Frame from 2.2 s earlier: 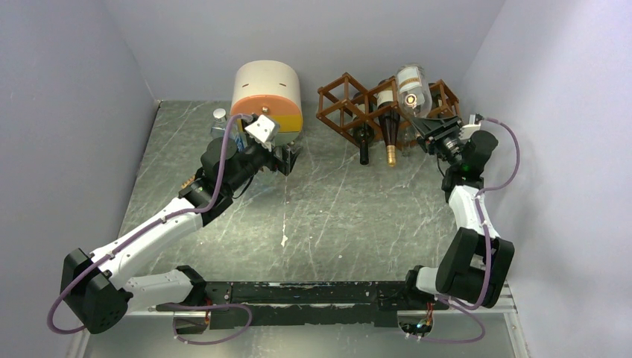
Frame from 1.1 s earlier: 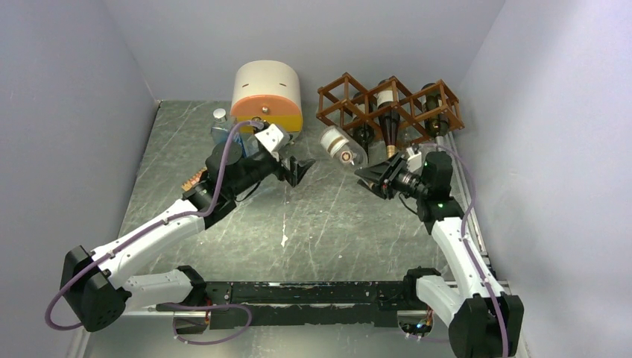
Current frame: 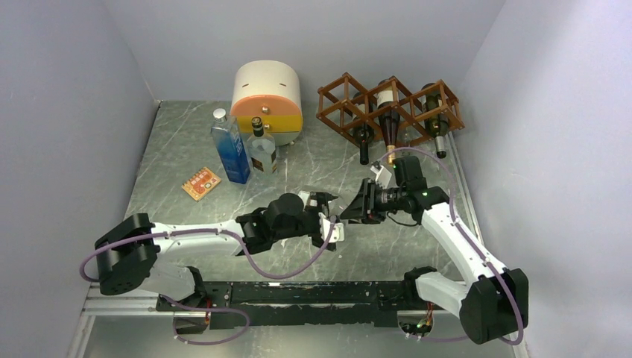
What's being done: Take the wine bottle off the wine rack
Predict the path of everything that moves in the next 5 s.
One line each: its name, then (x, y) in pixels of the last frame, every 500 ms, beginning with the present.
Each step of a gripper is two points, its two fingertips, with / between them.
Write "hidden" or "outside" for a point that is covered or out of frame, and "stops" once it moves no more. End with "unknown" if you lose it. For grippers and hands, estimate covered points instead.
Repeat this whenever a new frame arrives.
clear glass bottle: (324, 206) (321, 213) (318, 211) (314, 214) (308, 185) (304, 169) (300, 163) (294, 157) stops
robot's left gripper: (338, 199)/(341, 230) (340, 205)/(341, 231) (340, 201)/(343, 217) (334, 199)/(337, 213) (316, 165)/(324, 175) (309, 135)/(318, 142) (303, 129)/(313, 134) (295, 125)/(312, 132) (286, 112)/(315, 123) (272, 95)/(303, 116) (282, 120)/(308, 142)
robot's right gripper: (341, 216)/(348, 219) (329, 226)/(336, 227) (333, 213)/(344, 212) (360, 169)/(386, 168) (394, 162)/(425, 166) (394, 168)/(425, 173) (393, 168)/(424, 173) (389, 170)/(420, 174) (386, 171)/(416, 175) (370, 167)/(402, 170) (369, 160)/(400, 166)

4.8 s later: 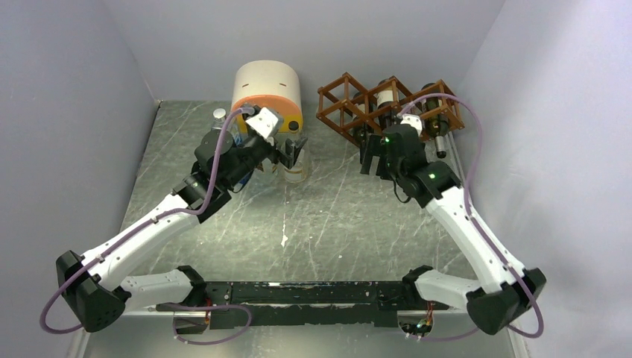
green wine bottle with silver neck: (434, 115) (434, 115) (434, 115) (434, 115) (434, 115) (434, 115) (434, 115) (434, 124) (434, 140) (432, 149) (427, 147)
robot's left gripper: (281, 115)/(307, 138) (273, 118)/(302, 138) (269, 121)/(299, 142) (270, 122)/(299, 142) (274, 124)/(302, 145) (277, 125)/(304, 146) (279, 126)/(306, 148) (283, 129)/(309, 151) (292, 135)/(317, 159) (294, 139)/(319, 163) (295, 139)/(319, 164)
robot's right gripper: (367, 162)/(399, 168) (386, 150)/(414, 161) (426, 136)/(451, 153) (439, 141)/(457, 159) (430, 138)/(439, 149) (431, 134)/(439, 141) (432, 137)/(436, 140) (431, 146)/(435, 150) (428, 159)/(431, 165) (425, 171)/(429, 177) (421, 170)/(425, 176)

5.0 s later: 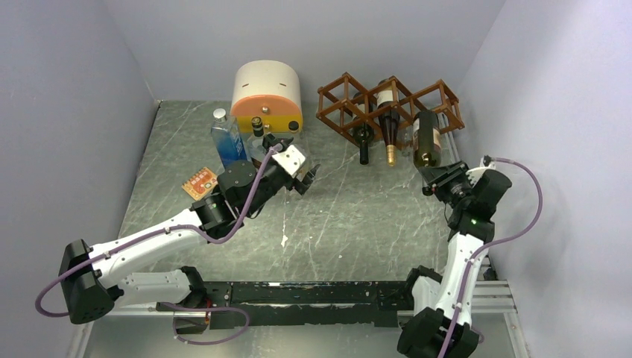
green wine bottle with silver neck: (427, 146) (385, 141) (354, 170) (336, 189) (325, 202) (323, 206) (322, 208) (320, 204) (313, 192) (292, 178) (256, 172)
robot's left gripper: (295, 139)/(319, 164) (296, 140)/(321, 166) (314, 153)/(333, 182) (339, 183)/(345, 216) (338, 197)/(338, 229) (334, 197)/(335, 226) (335, 200)/(335, 225) (332, 193)/(336, 218) (320, 178)/(335, 199) (280, 161)/(305, 168) (234, 155)/(258, 148)
robot's right gripper: (421, 168)/(425, 174) (372, 164)/(377, 167) (365, 187)/(371, 191) (342, 208)/(350, 209) (339, 219)/(346, 219) (339, 224)/(346, 223) (340, 225)/(347, 224) (339, 196)/(365, 192) (389, 149)/(421, 152) (376, 149)/(409, 153) (372, 147)/(405, 151)

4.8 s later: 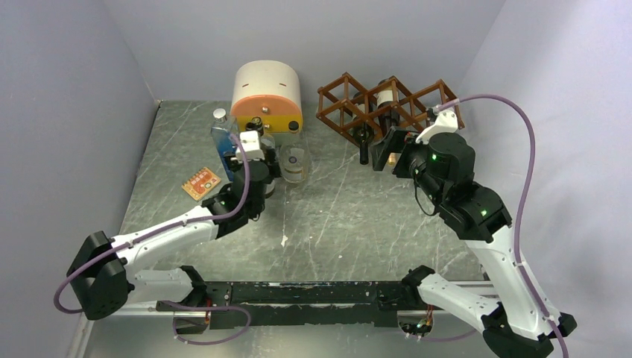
green wine bottle with silver neck: (262, 168) (247, 178) stops
robot's left gripper: (246, 156)/(271, 152) (230, 160)/(253, 152) (231, 162)/(255, 155) (231, 165)/(253, 156) (230, 162)/(257, 149) (230, 153)/(259, 139) (227, 133)/(259, 125) (257, 126)/(290, 137) (279, 137)/(308, 158) (285, 140)/(312, 162) (287, 142)/(314, 163)
robot's right gripper: (373, 147)/(406, 150) (373, 149)/(406, 152) (374, 151)/(407, 154) (376, 152)/(409, 156) (380, 155)/(413, 159) (375, 155)/(408, 159) (367, 159)/(400, 162) (390, 147)/(416, 158) (379, 146)/(395, 155) (377, 144)/(387, 149) (379, 140)/(385, 143)

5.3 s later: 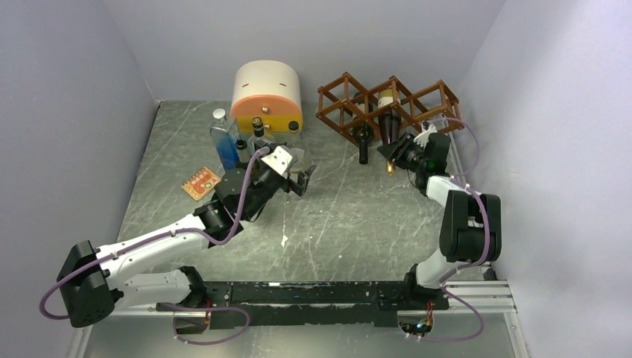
wine bottle with gold foil: (389, 126) (390, 139) (389, 157) (385, 172) (384, 162) (361, 188) (332, 211) (323, 215) (320, 214) (315, 212) (303, 202)
robot's left gripper: (289, 143)/(315, 165) (289, 144)/(316, 166) (292, 144)/(318, 166) (293, 144)/(319, 167) (306, 151)/(328, 176) (334, 177)/(346, 209) (349, 206)/(350, 239) (345, 204)/(347, 234) (345, 210)/(346, 226) (336, 205)/(339, 221) (315, 187)/(324, 202)
robot's right gripper: (379, 148)/(386, 152) (378, 162)/(384, 166) (379, 178)/(385, 183) (380, 195)/(386, 201) (384, 180)/(392, 184) (365, 206)/(374, 209) (342, 226)/(351, 227) (336, 231)/(345, 231) (338, 230)/(347, 230) (338, 199)/(357, 193) (380, 152)/(414, 151)

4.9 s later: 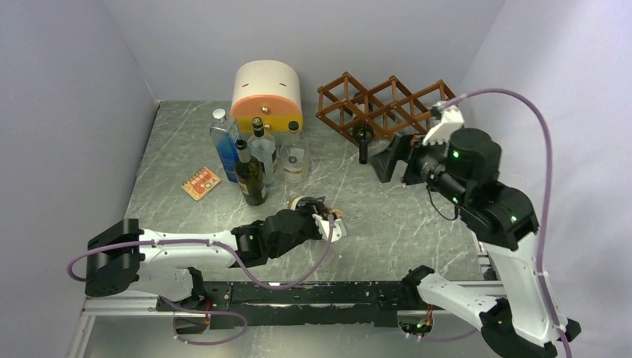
wine bottle with gold foil: (311, 211) (290, 186) (282, 176) stops
dark wine bottle with black neck: (362, 125) (362, 125) (362, 125) (362, 125) (362, 125) (362, 125) (362, 125) (362, 125) (363, 130) (365, 142) (366, 155)
robot's left gripper: (325, 196)/(331, 212) (293, 164)/(304, 175) (284, 153)/(296, 162) (279, 150)/(291, 158) (269, 118)/(294, 138) (270, 112)/(293, 141) (319, 154)/(332, 191) (326, 164)/(338, 198) stops
robot's right gripper: (370, 157)/(402, 154) (371, 153)/(404, 153) (367, 159)/(401, 159) (357, 165)/(389, 164) (353, 167)/(384, 166) (348, 177)/(378, 177) (364, 154)/(390, 161) (356, 148)/(376, 152) (355, 145)/(366, 148) (356, 147)/(363, 149) (359, 170)/(366, 173)

